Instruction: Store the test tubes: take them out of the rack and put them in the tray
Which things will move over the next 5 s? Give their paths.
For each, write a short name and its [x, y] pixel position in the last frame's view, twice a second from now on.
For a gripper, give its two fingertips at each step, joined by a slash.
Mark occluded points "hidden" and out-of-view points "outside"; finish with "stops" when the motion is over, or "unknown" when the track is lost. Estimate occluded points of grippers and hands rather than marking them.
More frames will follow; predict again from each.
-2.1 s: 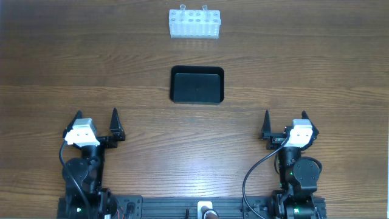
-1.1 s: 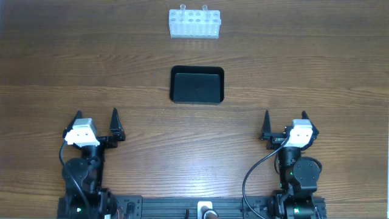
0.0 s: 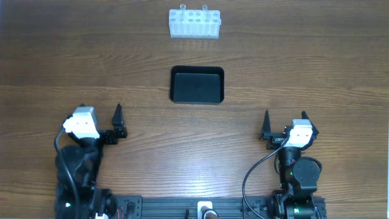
left gripper: [82, 104]/[119, 103] [104, 72]/[142, 71] [126, 40]/[165, 40] [143, 25]/[179, 25] [155, 22]/[186, 22] [168, 19]/[193, 19] [173, 18]/[195, 19] [174, 18]/[194, 19] [176, 18]/[193, 18] [177, 18]/[190, 18] [178, 18]/[188, 18]

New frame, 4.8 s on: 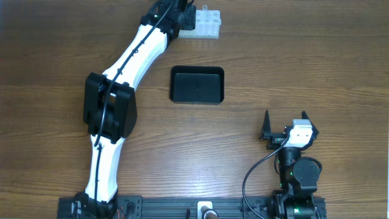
clear test tube: hidden hidden hidden hidden hidden hidden hidden hidden hidden [173, 67] [174, 78]
left gripper: [178, 18]/[188, 18] [179, 19]/[188, 19] [181, 19]/[185, 19] [181, 20]/[186, 20] [182, 20]/[186, 20] [182, 20]/[187, 20] [182, 19]/[186, 19] [179, 18]/[184, 18] [174, 39]/[178, 39] [170, 58]/[175, 58] [171, 68]/[176, 67]

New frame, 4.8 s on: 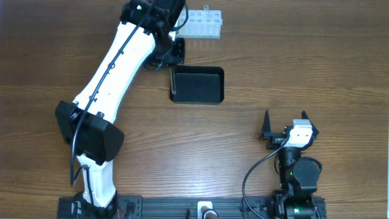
clear test tube: [173, 78] [175, 79] [177, 80] [179, 82] [180, 83] [181, 84] [182, 84] [181, 84] [180, 85] [178, 86] [177, 86]
left gripper: [170, 68]/[175, 67] [172, 69]/[177, 68] [174, 70]/[179, 69] [176, 71]/[181, 71] [177, 73]/[182, 72] [178, 73]/[183, 73] [179, 73]/[184, 72] [179, 71]/[186, 70] [177, 65]/[189, 65] [179, 41]/[193, 41] [174, 14]/[189, 14]

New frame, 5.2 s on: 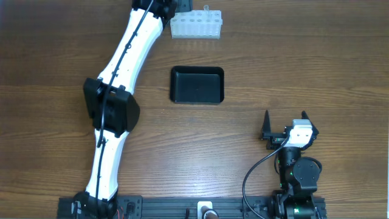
left gripper: [170, 6]/[185, 6] [178, 9]/[193, 9] [179, 12]/[193, 12] [178, 11]/[190, 11] [181, 12]/[188, 12] [181, 13]/[187, 13] [182, 13]/[186, 13] [182, 13]/[186, 13] [182, 13]/[186, 13] [183, 9]/[188, 9] [182, 4]/[187, 4]

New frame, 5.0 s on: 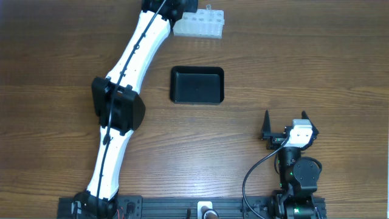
clear test tube: hidden [180, 12] [177, 59] [180, 75] [182, 82] [184, 83] [184, 85] [184, 86] [184, 87] [182, 87] [180, 87]
left gripper: [182, 4]/[187, 4] [177, 5]/[182, 5] [175, 49]/[180, 49] [177, 63]/[182, 63] [179, 70]/[184, 69] [181, 72]/[185, 71] [181, 74]/[186, 73] [181, 75]/[187, 75] [179, 70]/[190, 70] [168, 50]/[187, 49] [145, 18]/[173, 17]

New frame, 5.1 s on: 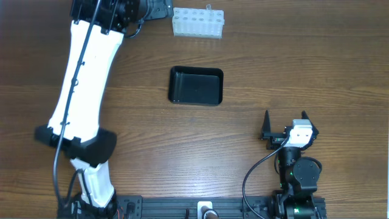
left gripper: [141, 12]/[170, 11] [126, 5]/[160, 2] [100, 44]/[139, 44] [90, 64]/[126, 62] [79, 84]/[113, 80] [68, 104]/[100, 99] [72, 107]/[105, 102] [76, 109]/[109, 105] [80, 111]/[113, 107] stops

